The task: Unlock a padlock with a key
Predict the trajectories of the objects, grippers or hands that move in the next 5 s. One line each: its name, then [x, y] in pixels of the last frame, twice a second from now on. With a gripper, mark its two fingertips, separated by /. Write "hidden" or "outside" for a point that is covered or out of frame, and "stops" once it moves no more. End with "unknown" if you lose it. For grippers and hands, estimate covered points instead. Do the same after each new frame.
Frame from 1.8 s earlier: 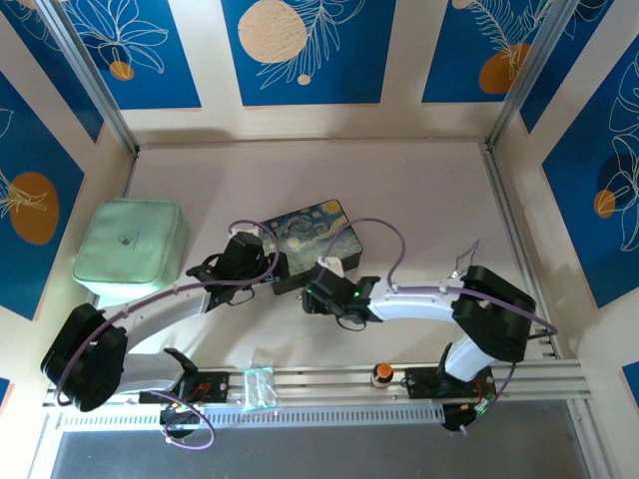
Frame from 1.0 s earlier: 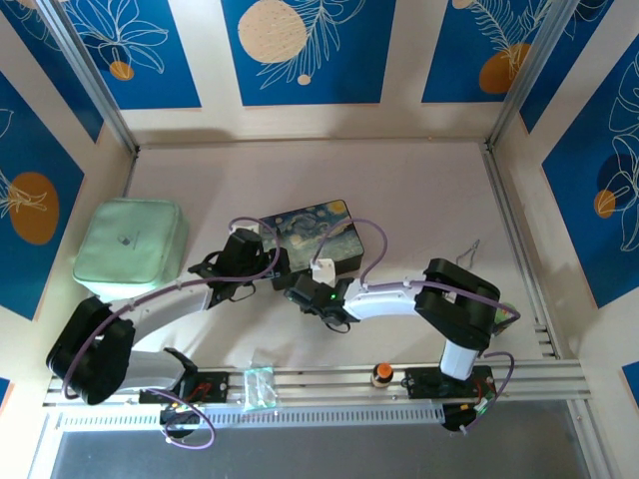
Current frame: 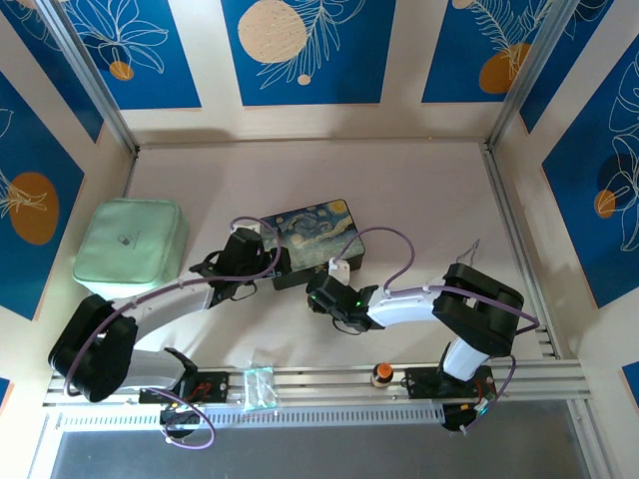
Starry Night tin box: [310, 242] [314, 242] [318, 242] [321, 240] [321, 241] [324, 242] [328, 241] [332, 239] stops
brass padlock with key: hidden hidden [316, 288] [317, 285] [318, 286] [316, 284] [316, 280] [321, 279] [324, 280] [327, 281] [328, 284]
left gripper: [265, 233]/[282, 267] [268, 231]/[285, 266] [271, 230]/[288, 265] [273, 229]/[290, 264] [273, 229]/[290, 264] [275, 227]/[290, 263] [279, 225]/[292, 261] stops
right gripper: [308, 293]/[313, 286] [308, 293]/[314, 286] [309, 293]/[315, 286] [310, 289]/[316, 282] [309, 290]/[316, 283] [308, 289]/[316, 281] [309, 285]/[318, 277] [314, 284]/[322, 276] [315, 285]/[323, 277] [315, 288]/[323, 280] [318, 292]/[325, 284]

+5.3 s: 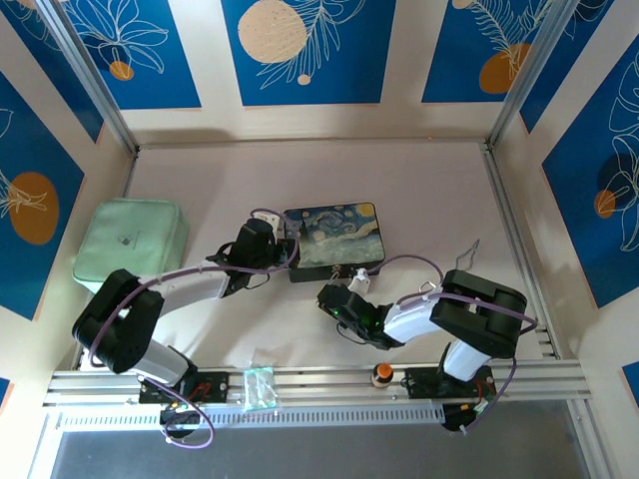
Starry Night tin box: [334, 242] [337, 242] [339, 234] [339, 231] [337, 231] [336, 231] [336, 231] [337, 231] [339, 232] stops
brass padlock with key: [329, 286] [330, 283] [333, 273] [338, 268] hidden hidden hidden [346, 278] stops
left gripper: [284, 225]/[296, 260] [287, 226]/[298, 261] [288, 221]/[301, 257] [287, 220]/[300, 256] [284, 220]/[298, 255] [284, 220]/[298, 255] [284, 220]/[298, 255] [283, 220]/[297, 256] [285, 224]/[300, 260] [300, 227]/[325, 268] [309, 219]/[348, 264]
right gripper: [319, 296]/[327, 288] [319, 292]/[329, 284] [324, 279]/[333, 271] [329, 275]/[337, 267] [329, 274]/[337, 266] [330, 277]/[338, 269] [334, 284]/[342, 276] [338, 289]/[346, 281] stops

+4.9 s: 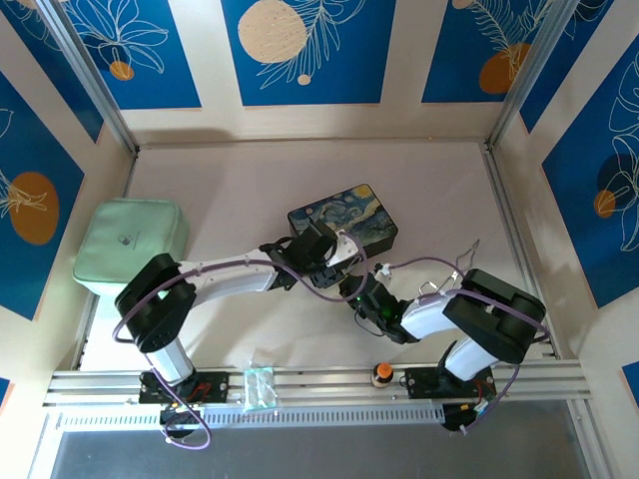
Starry Night tin box: [342, 230] [344, 229] [343, 228] [343, 228] [343, 228] [322, 215] [313, 210] [307, 209] [299, 208] stops
brass padlock with key: [348, 278] [345, 274] [355, 267] [365, 262] [373, 262] [371, 269] [375, 276] [378, 277] stops
left gripper: [309, 220]/[346, 265] [312, 218]/[352, 260] [310, 217]/[351, 259] [310, 217]/[351, 259] [310, 217]/[351, 259] [290, 208]/[329, 246] [281, 206]/[321, 243] [269, 206]/[308, 241] [254, 207]/[292, 240] [202, 227]/[253, 240] [175, 232]/[227, 235]
right gripper: [340, 286]/[348, 278] [336, 279]/[345, 272] [345, 274]/[354, 267] [356, 269]/[364, 263] [367, 271]/[374, 264] [365, 277]/[373, 269] [369, 282]/[377, 274] [374, 281]/[382, 271] [379, 278]/[387, 266] [392, 257]/[399, 250] [409, 241]/[416, 235]

